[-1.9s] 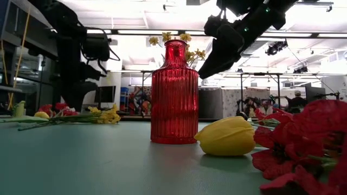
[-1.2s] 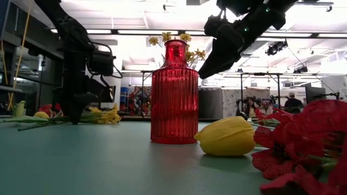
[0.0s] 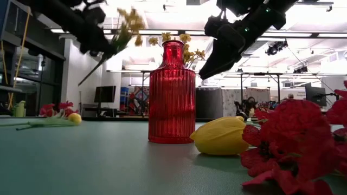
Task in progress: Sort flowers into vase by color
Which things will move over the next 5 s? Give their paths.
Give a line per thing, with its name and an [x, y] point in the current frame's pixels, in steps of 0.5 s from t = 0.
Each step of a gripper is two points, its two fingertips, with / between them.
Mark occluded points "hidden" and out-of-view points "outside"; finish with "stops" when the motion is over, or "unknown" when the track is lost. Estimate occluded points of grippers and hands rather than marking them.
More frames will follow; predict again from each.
yellow daffodil bunch: [119, 42] [123, 2] [147, 1] [175, 19] [175, 26] [175, 32] [175, 35] [173, 38] [172, 41] [171, 42] [170, 43]
yellow daffodil bunch: [178, 66] [178, 66] [178, 66] [178, 66] [178, 67] [178, 69] [179, 70] [181, 70] [183, 69] [190, 68] [194, 68]
robot's left gripper: [116, 53]/[116, 53] outside [151, 4]/[151, 4] [182, 29]/[182, 29] [180, 41]/[180, 41] [179, 48]/[179, 48] [183, 49]/[184, 49] [184, 50]/[184, 50] [180, 60]/[180, 60] [181, 63]/[181, 63] [181, 63]/[181, 63]
robot's right gripper: [202, 75]/[203, 78] [210, 83]/[211, 85] [208, 82]/[212, 80] [204, 78]/[209, 76] [204, 77]/[209, 75] [204, 77]/[209, 75] [203, 77]/[208, 76] [203, 77]/[208, 76] [201, 75]/[206, 75] [205, 74]/[211, 72] [217, 94]/[218, 94]

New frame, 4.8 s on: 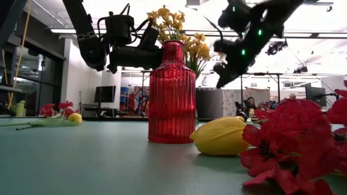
yellow daffodil bunch: [170, 43] [170, 43] [172, 48] [174, 54] [176, 59] [179, 64] stops
yellow daffodil bunch: [194, 68] [194, 68] [191, 68] [189, 68] [188, 69] [187, 70] [187, 70] [188, 70] stops
robot's left gripper: [181, 63]/[181, 63] [181, 63]/[181, 63] [181, 63]/[181, 63] [177, 68]/[177, 68] [186, 74]/[186, 74] [189, 80]/[189, 80] [186, 78]/[192, 78] [176, 62]/[182, 62] [144, 61]/[149, 59] [138, 60]/[143, 56] [141, 54]/[146, 50]
robot's right gripper: [218, 87]/[223, 84] [210, 92]/[210, 92] [187, 99]/[187, 99] [183, 97]/[183, 97] [183, 96]/[183, 96] [183, 96]/[183, 96] [183, 96]/[183, 96] [183, 96]/[183, 96] [188, 101]/[188, 101] [219, 99]/[219, 99] [253, 107]/[253, 107]

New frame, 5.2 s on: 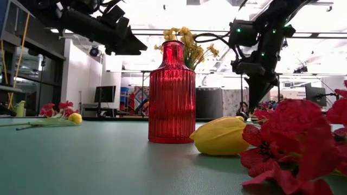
yellow tulip: [257, 122] [257, 122] [257, 122] [259, 120] [236, 79] [210, 33] [187, 1] [179, 1] [175, 2] [176, 6] [174, 14]
robot's left gripper: [141, 53]/[147, 49] [141, 52]/[147, 48] [141, 52]/[147, 48] [139, 51]/[145, 48] [131, 35]/[138, 30] [128, 8]/outside stops
robot's right gripper: [252, 107]/[252, 107] [247, 109]/[255, 110] [244, 125]/[256, 124] [263, 125]/[263, 125] [269, 98]/[269, 98] [196, 13]/[196, 13] outside outside outside outside outside

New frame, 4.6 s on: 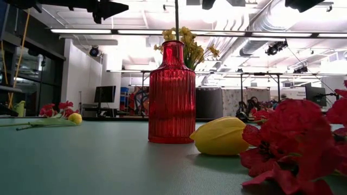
yellow tulip: [176, 6] [174, 16] [171, 27] [170, 33] stops
yellow tulip: [258, 136] [258, 136] [258, 136] [258, 136] [262, 136] [262, 136] [261, 136] [261, 136] [255, 136] [266, 97] [270, 58]
red poppy bunch: [306, 146] [306, 146] [306, 146] [306, 146] [308, 147] [308, 147] [308, 147] [308, 147] [308, 147] [279, 131] [265, 120]
robot's right gripper: outside outside [238, 7]/[231, 38] outside/[346, 122] outside outside/[327, 135] outside/[343, 154] outside/[327, 160] [333, 161]/[318, 156] [288, 99]/[288, 99] [251, 34]/[251, 34]

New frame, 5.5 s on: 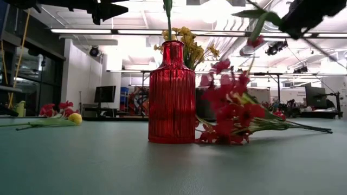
yellow tulip: [274, 19] [314, 0] hidden [188, 1] [181, 2] [178, 5] [176, 10] [177, 28] [177, 33] stops
red poppy bunch: [250, 108] [252, 115] stops
robot's left gripper: [128, 9]/outside [128, 9]/outside [128, 9]/outside [128, 9]/outside [128, 9]/outside [128, 9]/outside [128, 10]/outside [132, 16]/[134, 6] [137, 28]/[139, 20] [107, 70]/[116, 65] [59, 104]/[71, 107]
robot's right gripper: [282, 30]/[282, 30] outside outside outside outside outside outside outside outside/[211, 16] [226, 44]/[230, 49] [228, 65]/[235, 66]

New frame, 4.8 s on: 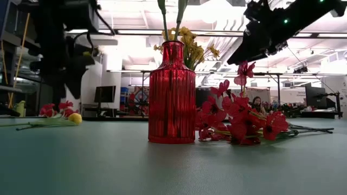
yellow tulip: [44, 122] [44, 122] [44, 122] [54, 119] [85, 67] [109, 17] hidden [164, 1] [168, 3] [175, 5] [169, 5]
robot's left gripper: [65, 97]/[77, 98] [47, 114]/[57, 122] [45, 118]/[55, 127] [51, 125]/[54, 126] [101, 69]/[101, 69] outside outside outside outside outside outside

